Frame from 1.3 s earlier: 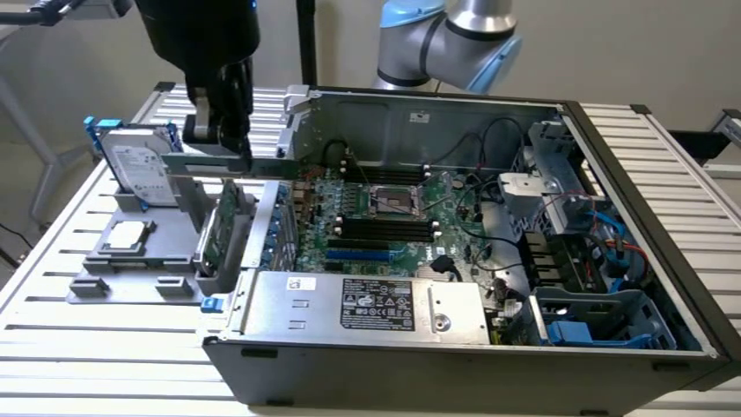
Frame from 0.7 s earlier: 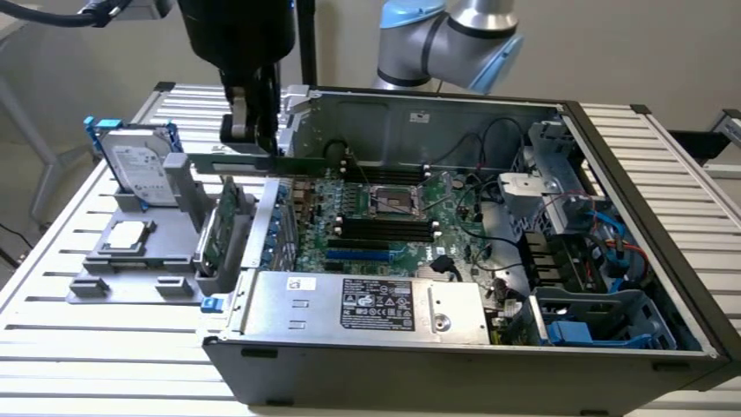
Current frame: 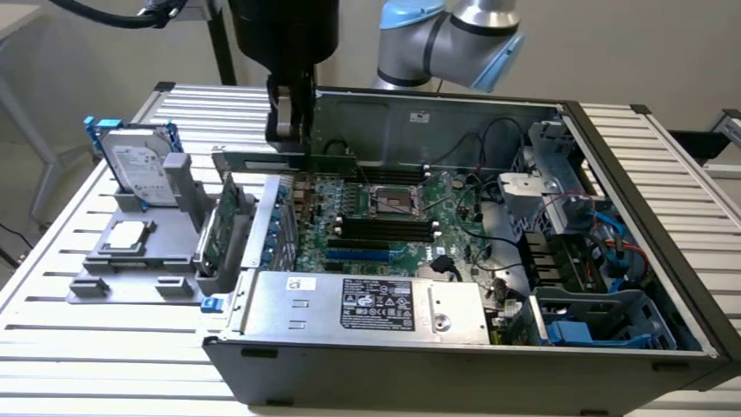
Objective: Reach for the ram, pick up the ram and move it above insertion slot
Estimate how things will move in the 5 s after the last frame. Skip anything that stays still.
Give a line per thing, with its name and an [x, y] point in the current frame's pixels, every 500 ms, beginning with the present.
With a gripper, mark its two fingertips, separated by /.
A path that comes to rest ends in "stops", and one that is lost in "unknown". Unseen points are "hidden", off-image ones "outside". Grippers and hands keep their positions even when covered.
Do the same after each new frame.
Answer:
green RAM stick: [289, 163] [310, 160] [326, 156] [336, 149] [346, 142] [357, 136] [369, 134] [381, 132] [394, 130] [399, 131] [399, 133]
gripper: [304, 162]/[304, 165] [327, 161]/[327, 163] [341, 155]/[341, 157] [350, 147]/[350, 150] [359, 140]/[359, 142] [368, 135]/[368, 137] [381, 131]/[381, 133] [395, 129]/[395, 131] [406, 128]/[406, 130] stops

